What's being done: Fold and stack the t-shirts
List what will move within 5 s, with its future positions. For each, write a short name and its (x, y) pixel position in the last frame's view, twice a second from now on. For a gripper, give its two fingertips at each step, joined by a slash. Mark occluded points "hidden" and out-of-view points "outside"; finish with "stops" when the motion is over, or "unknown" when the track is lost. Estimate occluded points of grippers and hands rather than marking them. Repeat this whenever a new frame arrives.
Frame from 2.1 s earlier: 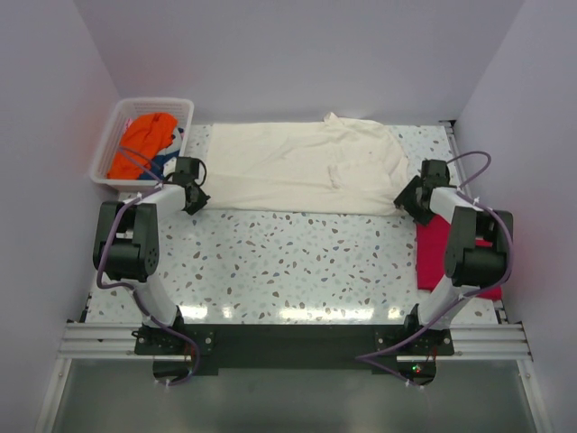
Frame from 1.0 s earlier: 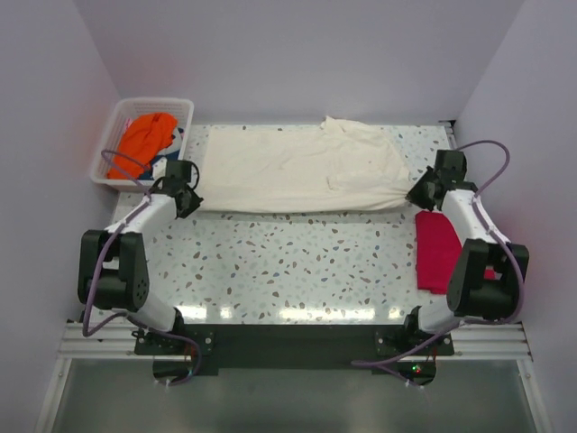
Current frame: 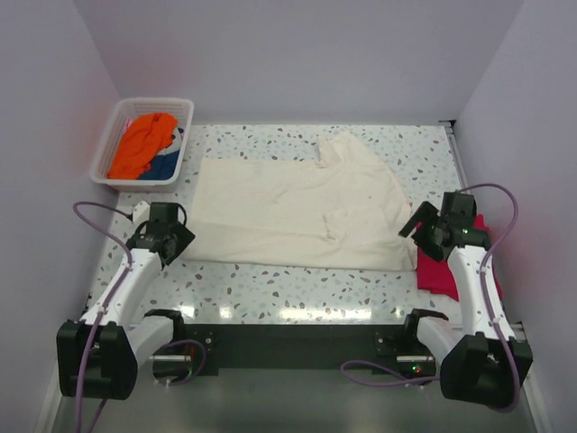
robot's left gripper: (174, 252)/(186, 238) (190, 172)/(205, 165) (197, 154)/(209, 151) (201, 159)/(211, 157) (206, 159)/(206, 159) (207, 160)/(207, 160) (208, 160)/(208, 160) (206, 152)/(206, 152) (200, 159)/(213, 155) (206, 158)/(207, 158) (206, 159)/(206, 159)
robot's right gripper: (400, 233)/(420, 249) (370, 163)/(388, 171) (362, 140)/(376, 145) (359, 143)/(374, 147) (359, 144)/(376, 149) (356, 144)/(372, 147) (355, 148)/(358, 148) (362, 148)/(362, 148) (363, 149)/(363, 149) (362, 151)/(362, 151) (375, 145)/(375, 145)

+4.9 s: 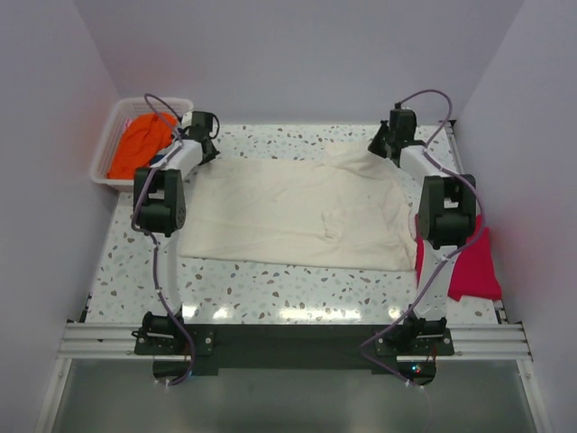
cream t-shirt: (303, 210) (301, 213) (300, 220) (299, 228) stops
robot's left gripper: (207, 159)/(207, 159) (201, 159)/(201, 159) (195, 174)/(195, 174) (194, 190)/(194, 190) (188, 206)/(195, 202) (200, 196)/(207, 192) (246, 200)/(253, 198) (268, 210)/(275, 209) (273, 219)/(280, 217) (272, 221)/(279, 220) (271, 223)/(278, 222)
robot's right gripper: (371, 147)/(371, 147) (384, 152)/(384, 152) (389, 184)/(389, 184) (384, 218)/(384, 218) (379, 229)/(384, 232) (379, 213)/(388, 218) (371, 206)/(384, 212) (375, 220)/(389, 227) (376, 227)/(377, 228) (375, 226)/(377, 227) (368, 223)/(379, 227)

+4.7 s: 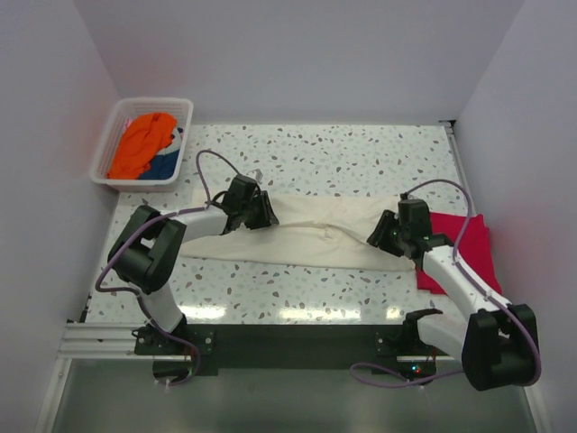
robot's left gripper: (271, 223)/(278, 222) (271, 223)/(277, 222) (271, 223)/(277, 221) (271, 223)/(277, 221) (271, 222)/(277, 221) (271, 221)/(277, 220) (280, 217)/(291, 216) (314, 214)/(328, 215) (326, 222)/(338, 224) (331, 231)/(332, 232) (325, 233)/(325, 233)
robot's right gripper: (368, 240)/(379, 244) (355, 204)/(366, 207) (335, 204)/(347, 204) (336, 207)/(339, 207) (338, 202)/(338, 202) (320, 234)/(329, 235) (349, 203)/(368, 206) (361, 216)/(375, 220) (360, 234)/(364, 235) (360, 238)/(365, 240) (362, 228)/(377, 233)

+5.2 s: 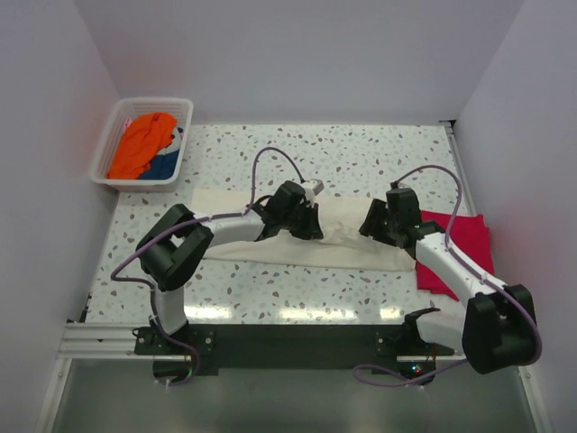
robot's left gripper: (322, 236)/(322, 236) (318, 240)/(318, 240) (319, 239)/(319, 239) (318, 240)/(319, 240) (319, 240)/(319, 240) (319, 239)/(320, 239) (319, 241)/(319, 241) (319, 240)/(319, 240) (319, 235)/(319, 235) (319, 228)/(320, 228) (318, 222)/(319, 222)
robot's right gripper: (361, 229)/(376, 235) (358, 230)/(371, 234) (363, 225)/(370, 227) (353, 234)/(369, 240) (358, 227)/(360, 227) (362, 234)/(370, 237) (353, 238)/(367, 242) (359, 233)/(360, 233) (369, 240)/(369, 240) (375, 241)/(375, 241) (375, 231)/(375, 231)

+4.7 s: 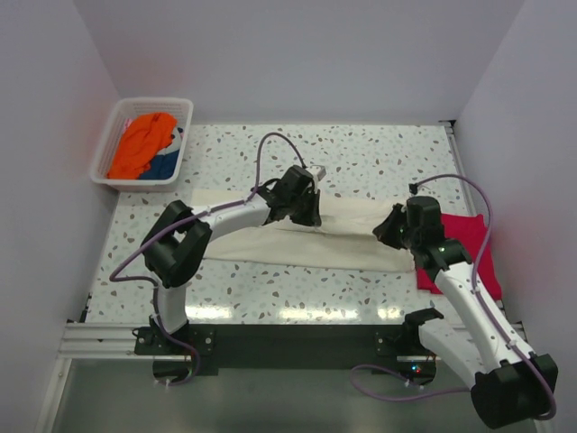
robot's left gripper: (319, 223)/(319, 223) (316, 226)/(317, 226) (301, 222)/(315, 225) (276, 208)/(288, 209) (260, 209)/(272, 208) (252, 213)/(263, 211) (274, 195)/(288, 196) (317, 207)/(329, 211) (330, 215)/(341, 219) (334, 224)/(339, 226) (334, 225)/(336, 226)
robot's right gripper: (375, 230)/(375, 230) (372, 254)/(373, 254) (377, 224)/(390, 230) (400, 210)/(411, 217) (398, 210)/(399, 210) (402, 200)/(404, 202) (397, 192)/(409, 201) (364, 230)/(375, 234) (368, 236)/(379, 241) stops

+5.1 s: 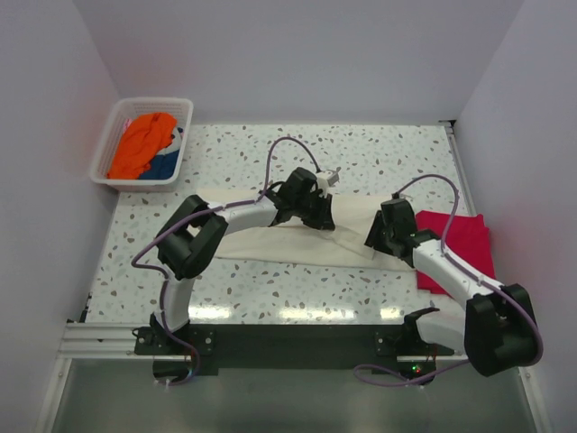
cream t-shirt: (302, 228) (302, 228) (302, 228) (302, 228) (302, 229) (296, 225) (296, 233) (297, 236) (297, 235) (302, 222) (310, 212)
robot's left gripper: (333, 227)/(334, 228) (330, 229)/(331, 230) (323, 232)/(328, 234) (312, 234)/(322, 237) (269, 234)/(278, 236) (260, 242)/(269, 243) (295, 260)/(303, 259) (282, 246)/(295, 247) (252, 272)/(259, 273) (274, 266)/(281, 265) (284, 260)/(297, 258)
robot's right gripper: (367, 240)/(379, 244) (370, 242)/(370, 242) (368, 252)/(368, 252) (362, 256)/(370, 259) (367, 240)/(377, 244) (360, 218)/(370, 221) (330, 172)/(343, 174) (327, 167)/(347, 169) (332, 192)/(347, 195) (323, 166)/(337, 169) (315, 157)/(338, 159)

